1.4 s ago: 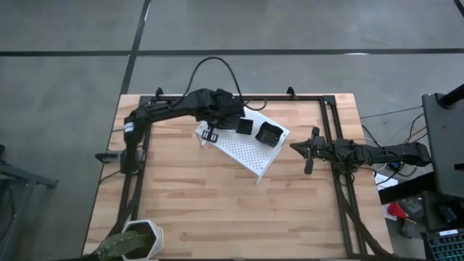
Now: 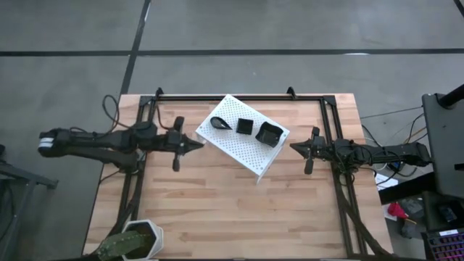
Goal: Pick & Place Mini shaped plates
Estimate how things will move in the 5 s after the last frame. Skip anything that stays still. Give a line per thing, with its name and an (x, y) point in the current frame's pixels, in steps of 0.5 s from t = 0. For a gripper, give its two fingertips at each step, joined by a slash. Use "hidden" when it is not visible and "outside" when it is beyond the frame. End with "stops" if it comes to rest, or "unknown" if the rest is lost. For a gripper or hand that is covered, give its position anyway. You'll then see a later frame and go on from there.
robot's left gripper: (201, 142)/(201, 142) (191, 146)/(191, 146) (184, 148)/(184, 148) stops

